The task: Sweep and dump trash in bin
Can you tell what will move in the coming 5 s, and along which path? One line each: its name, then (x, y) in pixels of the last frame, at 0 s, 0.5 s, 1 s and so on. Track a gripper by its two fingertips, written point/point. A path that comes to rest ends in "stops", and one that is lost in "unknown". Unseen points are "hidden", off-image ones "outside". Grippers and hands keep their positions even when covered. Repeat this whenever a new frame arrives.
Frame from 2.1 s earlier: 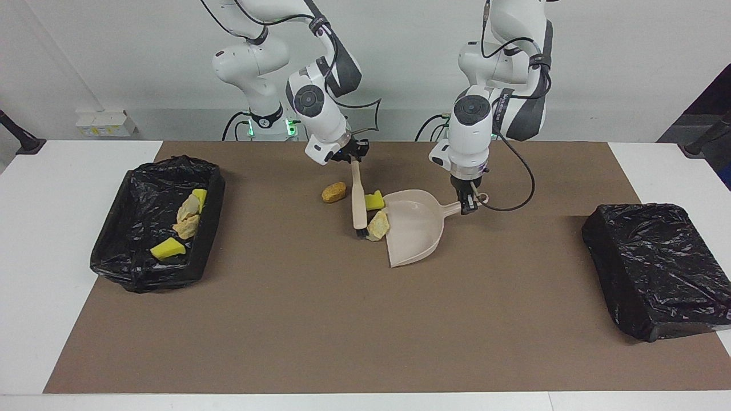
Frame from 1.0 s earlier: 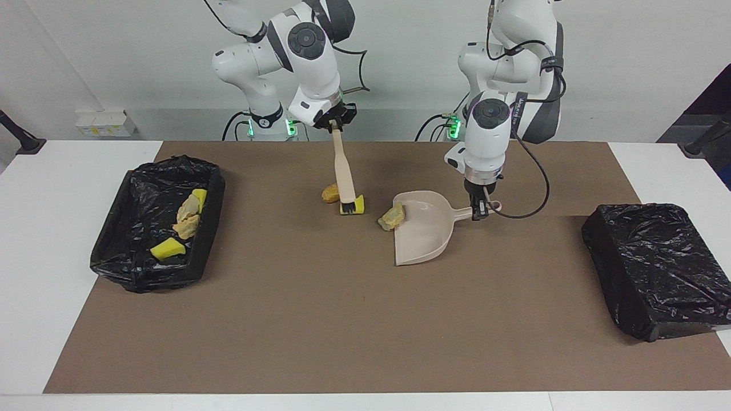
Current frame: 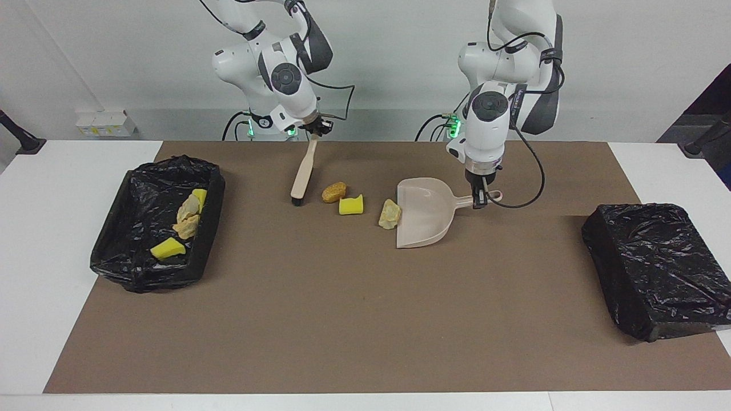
beige hand brush: (304, 172) (316, 182) (349, 195) (378, 205) (401, 196) (413, 182) (377, 176) (356, 202) (379, 201) (401, 190) (390, 175)
brown oval nugget: (333, 192) (335, 192) (364, 201) (391, 213) (401, 214) (379, 217) (383, 218) (383, 218) (393, 216) (416, 211) (417, 213)
yellow sponge piece: (352, 205) (352, 205) (374, 217) (396, 234) (409, 234) (401, 239) (401, 239) (402, 240) (403, 240) (409, 239) (413, 241)
pale bread chunk: (388, 213) (388, 213) (394, 213) (413, 214) (419, 215) (418, 218) (417, 218) (417, 219) (419, 219) (429, 218) (432, 221)
robot's right gripper: (314, 133)/(321, 135) (332, 148)/(339, 150) (353, 160)/(360, 160) (381, 170)/(389, 169) (400, 162)/(408, 160) (406, 145)/(415, 143) (366, 139)/(374, 138) (334, 169)/(342, 168) (379, 166)/(387, 165) (398, 157)/(405, 156) (381, 136)/(389, 134)

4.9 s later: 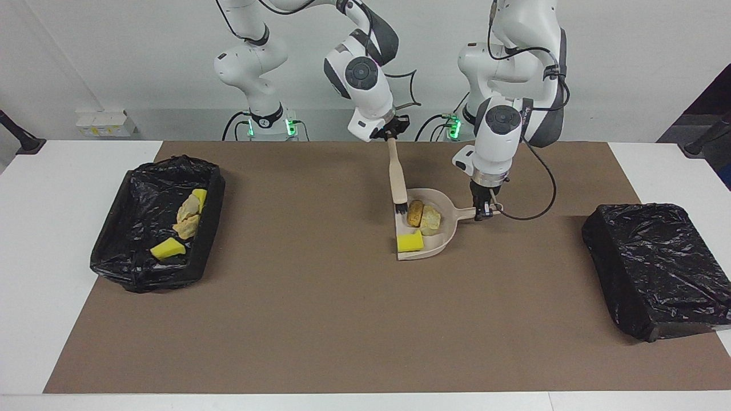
beige hand brush: (396, 175) (355, 178) (320, 180) (326, 178) (366, 173) (386, 179) (393, 173) (386, 179) stops
beige dustpan: (429, 221) (446, 224) (488, 223) (565, 218) (652, 221) (684, 228) (699, 229) (709, 229) (717, 229) (725, 215) (689, 222)
brown oval nugget: (415, 212) (431, 214) (471, 213) (545, 208) (629, 210) (664, 215) (668, 216) (626, 221) (630, 224) (625, 220) (625, 220)
yellow sponge piece: (410, 241) (429, 243) (478, 245) (567, 241) (664, 243) (689, 251) (696, 252) (680, 254) (667, 271) stops
pale bread chunk: (429, 220) (447, 222) (490, 221) (567, 214) (653, 216) (690, 223) (697, 223) (680, 225) (694, 227) (642, 243) hidden
robot's left gripper: (476, 211)/(478, 220) (483, 214)/(486, 223) (539, 208)/(545, 217) (609, 195)/(619, 204) (696, 197)/(709, 205) outside outside outside outside outside outside
robot's right gripper: (386, 139)/(394, 137) (345, 139)/(353, 138) (300, 144)/(309, 142) (314, 138)/(323, 136) (356, 135)/(364, 134) (382, 144)/(389, 144) (385, 140)/(392, 139) (380, 146)/(388, 146) (379, 148)/(388, 147) (370, 147)/(397, 146) (351, 163)/(381, 161)

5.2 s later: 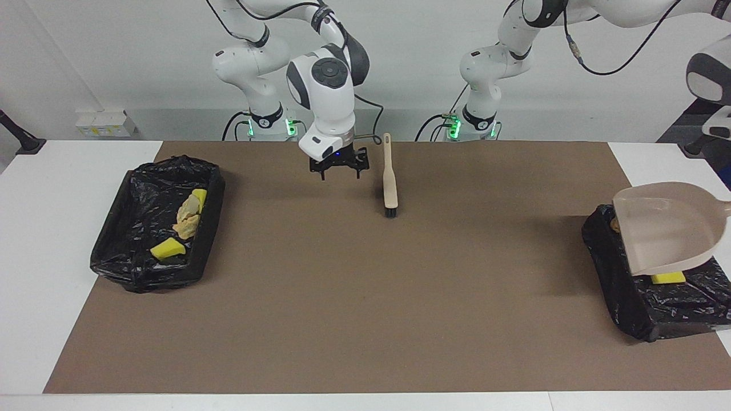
beige dustpan: (673, 225) (554, 234) (472, 251) (428, 261) (410, 265) (405, 273) (397, 275) (393, 273) stops
robot's left gripper: outside (620, 209)/(627, 220) (513, 211)/(522, 219) (449, 211)/(460, 216) (414, 209)/(425, 211) (401, 222)/(412, 223) (394, 225)/(405, 226) (382, 224)/(400, 224) (396, 225)/(428, 226) (477, 213)/(514, 219) (549, 167)/(591, 174)
robot's right gripper: (323, 179)/(355, 178) (243, 202)/(278, 200) (194, 162)/(235, 162) (167, 132)/(212, 134) (164, 132)/(207, 134) (166, 131)/(209, 131) (171, 129)/(213, 131) stops

